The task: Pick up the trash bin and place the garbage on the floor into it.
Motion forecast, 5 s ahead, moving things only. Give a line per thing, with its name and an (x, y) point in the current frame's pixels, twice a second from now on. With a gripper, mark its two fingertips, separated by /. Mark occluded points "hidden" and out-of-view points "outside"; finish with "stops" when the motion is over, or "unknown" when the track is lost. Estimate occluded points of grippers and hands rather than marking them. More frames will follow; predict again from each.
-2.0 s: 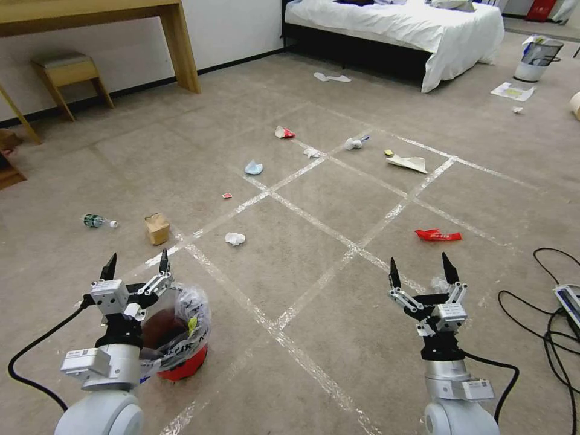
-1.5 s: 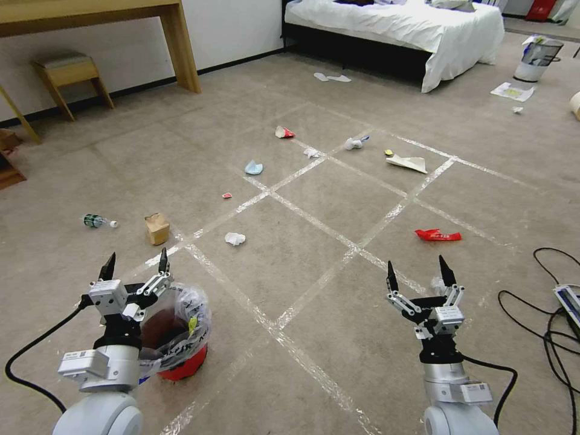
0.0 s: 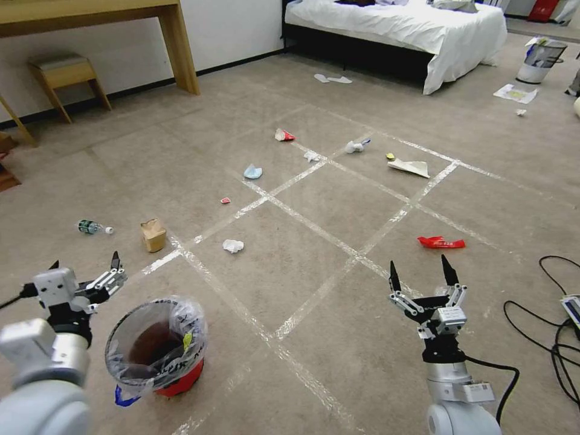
robot's left gripper: (65, 266)/(124, 255) (109, 323)/(159, 310) (128, 348)/(172, 330) (92, 350)/(135, 327) (77, 344)/(120, 320) (60, 366)/(103, 339) (71, 375)/(113, 349) (85, 373)/(126, 348) (85, 375)/(124, 349) (104, 368)/(140, 344) (110, 367)/(135, 351)
robot's right gripper: (445, 259)/(393, 264) (444, 260)/(394, 266) (444, 263)/(394, 268) (442, 264)/(392, 269) (441, 266)/(392, 271) (431, 262)/(383, 269) (423, 256)/(377, 264) (426, 255)/(379, 263) (428, 257)/(380, 266) stops

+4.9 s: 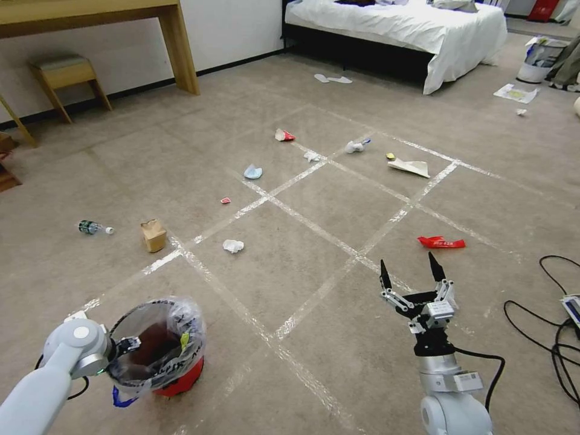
red trash bin with plastic liner: (155, 347) (149, 345) (146, 348) (149, 344) (150, 332) (148, 330) (145, 332) (143, 332) (141, 330) (134, 326) (134, 325)
crumpled clear plastic wrap: (445, 299) (445, 299) (445, 299) (445, 299) (445, 299) (445, 299) (446, 301) (452, 312) (463, 335) (478, 363) (496, 402)
robot's left gripper: (112, 367)/(141, 347) (106, 364)/(115, 358) (111, 369)/(112, 368) (109, 364)/(109, 364) (114, 341)/(115, 340) (109, 343)/(110, 342) (104, 347)/(105, 346) (103, 348)/(104, 348) (102, 347)/(102, 347) (95, 344)/(96, 344) (94, 342)/(95, 342)
robot's right gripper: (432, 256)/(384, 263) (427, 255)/(380, 262) (428, 256)/(381, 262) (426, 256)/(379, 262) (424, 259)/(377, 264) (421, 264)/(374, 268) (422, 270)/(374, 274) stops

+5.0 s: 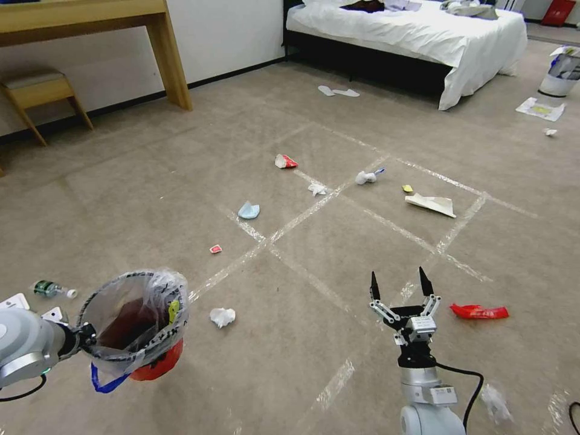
crumpled clear plastic wrap: (496, 402) (500, 414) (503, 421) (503, 421) (503, 421) (503, 421) (503, 421) (503, 421) (505, 419) (506, 416) (506, 412)
robot's right gripper: (422, 270)/(374, 274) (422, 272)/(375, 276) (429, 275)/(380, 279) (491, 283)/(438, 284) (559, 341)/(518, 362) outside (561, 415)/outside (546, 415)/outside (520, 411)/outside (532, 405)/(507, 427) (532, 410)/(508, 425)

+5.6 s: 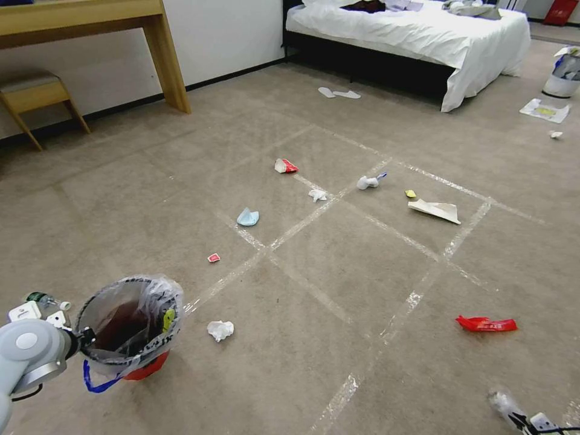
red trash bin with plastic liner: (130, 329) (134, 327) (144, 320) (158, 311) (166, 315) (168, 321) (169, 322) (169, 316) (168, 315) stops
crumpled clear plastic wrap: (506, 408) (510, 374) (492, 229) (407, 192) (303, 224) (214, 243) (147, 260) (127, 272) (137, 270) (148, 279) (167, 311)
robot's left gripper: (90, 344)/(90, 343) (93, 342)/(94, 341) (103, 337)/(103, 337) (121, 326)/(122, 326) (132, 326)/(132, 326) (134, 338)/(134, 337) (134, 339)/(135, 338) (135, 331)/(136, 330) stops
robot's right gripper: (519, 416)/(514, 419) (513, 392)/(513, 392) (506, 251)/(505, 251) (418, 207)/(417, 207) (313, 245)/(313, 245) (231, 266)/(230, 266) (157, 287)/(157, 287) (148, 295)/(148, 295) (153, 288)/(153, 289) (157, 284)/(157, 284) (160, 283)/(154, 299)

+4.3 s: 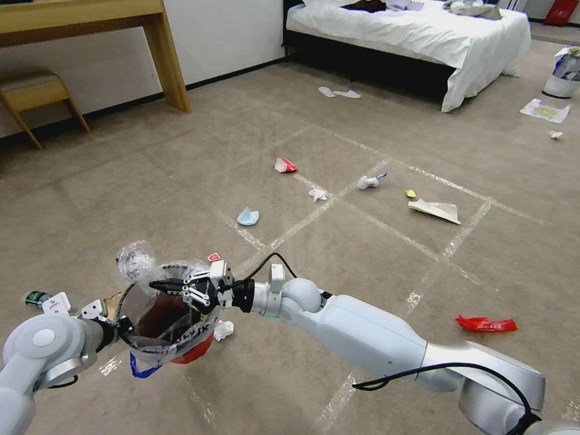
crumpled clear plastic wrap: (140, 266) (160, 298) (175, 324) (174, 322) (173, 324) (173, 328) (174, 331) stops
robot's left gripper: (133, 330)/(134, 330) (135, 328)/(136, 327) (133, 327)/(133, 326) (130, 325)/(131, 324) (125, 328)/(126, 328) (127, 333)/(127, 332) (131, 337)/(131, 337) (124, 344)/(125, 344) stops
robot's right gripper: (157, 284)/(157, 284) (158, 284)/(155, 292) (162, 280)/(151, 311) (171, 234)/(152, 275) (278, 151)/(247, 172) (411, 198)/(371, 206) (488, 257)/(435, 254) (507, 292)/(449, 285) (505, 293)/(448, 287) (501, 289)/(445, 283) (495, 285)/(440, 279)

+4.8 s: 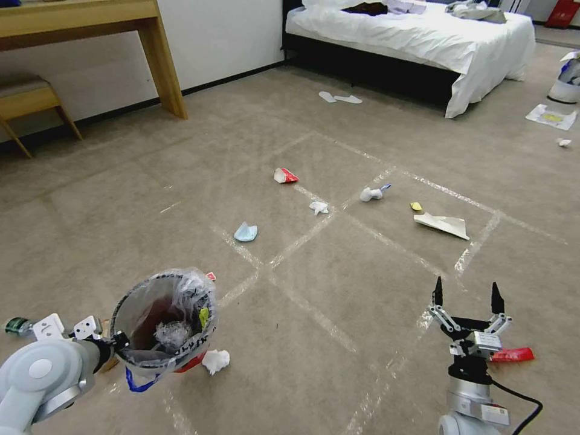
red trash bin with plastic liner: (164, 323) (162, 321) (161, 319) (159, 318) (157, 319) (156, 320) (157, 319) stops
crumpled clear plastic wrap: (172, 335) (171, 334) (169, 333) (167, 332) (164, 333) (163, 334) (164, 333) stops
robot's left gripper: (128, 343)/(129, 343) (125, 340)/(125, 340) (124, 339)/(125, 339) (122, 339)/(122, 338) (118, 340)/(118, 339) (118, 341)/(119, 341) (119, 339)/(119, 339) stops
robot's right gripper: (497, 287)/(442, 281) (492, 284)/(438, 277) (497, 284)/(443, 275) (494, 283)/(440, 275) (494, 281)/(439, 273) (490, 279)/(436, 271) stops

